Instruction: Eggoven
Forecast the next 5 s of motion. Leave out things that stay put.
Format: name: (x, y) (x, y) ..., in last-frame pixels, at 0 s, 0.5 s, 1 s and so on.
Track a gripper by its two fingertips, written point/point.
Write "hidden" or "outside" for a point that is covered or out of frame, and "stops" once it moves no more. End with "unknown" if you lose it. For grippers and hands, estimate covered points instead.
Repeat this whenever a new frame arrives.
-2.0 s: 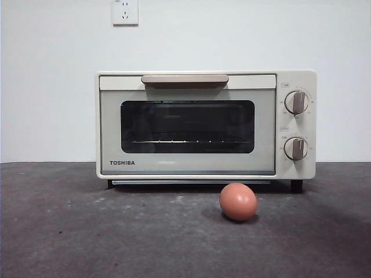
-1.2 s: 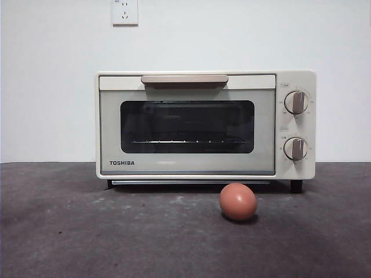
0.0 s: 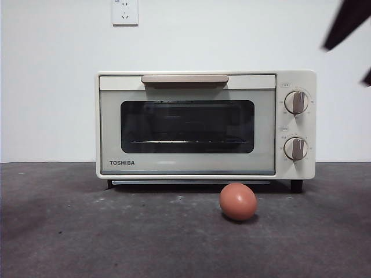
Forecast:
brown egg: (238, 202) (238, 202) (238, 202) (240, 202) (255, 160) (282, 58) (316, 7) (323, 0) (322, 0) (308, 0) (242, 76)
oven door with glass window: (187, 125) (187, 125) (187, 125) (187, 125) (187, 125) (187, 125) (187, 125) (187, 125) (186, 131) (186, 185) (185, 188)
left gripper: outside outside outside outside outside (114, 25)/(115, 22) (155, 58)/(157, 55) (171, 75)/(173, 72) (194, 94)/(197, 90) (184, 36)/(188, 31) (96, 71)/(99, 66)
right gripper: (326, 49)/(364, 84) (231, 153)/(276, 164) (212, 197)/(259, 202) (215, 210)/(257, 211) (229, 169)/(265, 171) (253, 63)/(287, 76) (288, 8)/(318, 24) (296, 0)/(325, 16) (295, 0)/(323, 14) (280, 1)/(309, 20) (219, 79)/(254, 85)

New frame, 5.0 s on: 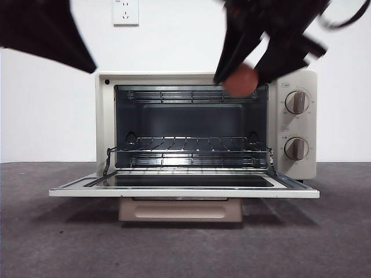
brown egg: (239, 79) (233, 128) (234, 133) (235, 136) (235, 136) (235, 136) (235, 136) (237, 132) (236, 124) (231, 127) (230, 130)
oven door with glass window: (185, 188) (185, 188) (185, 188) (185, 188) (185, 188) (185, 188) (185, 188) (188, 175) (190, 138) (189, 124) (189, 125)
left gripper: (92, 72)/(96, 68) (71, 52)/(76, 46) (71, 52)/(76, 46) (66, 57)/(70, 52) (49, 113)/(52, 109) (58, 175)/(62, 171) (76, 202)/(79, 198) (86, 198)/(89, 193) (103, 158)/(105, 155) (104, 118)/(106, 114) (94, 91)/(96, 87)
right gripper: (216, 82)/(252, 87) (214, 131)/(246, 132) (214, 134)/(248, 135) (217, 114)/(249, 119) (236, 39)/(268, 52) outside outside outside outside outside outside

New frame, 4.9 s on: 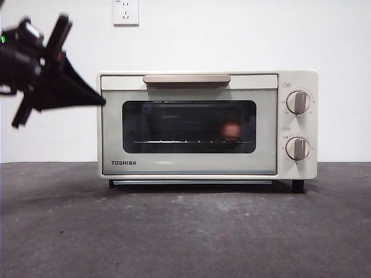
left gripper: (104, 105)/(106, 101) (68, 57)/(71, 52) (33, 30)/(36, 24) (30, 26)/(34, 19) (30, 25)/(33, 19) outside outside outside outside outside outside
right gripper: outside outside (326, 10)/(332, 16) (327, 2)/(332, 8) (329, 1)/(334, 5) (329, 1)/(334, 5) (329, 1)/(334, 5) (329, 1)/(334, 5) (329, 1)/(334, 5) (329, 1)/(334, 5) outside

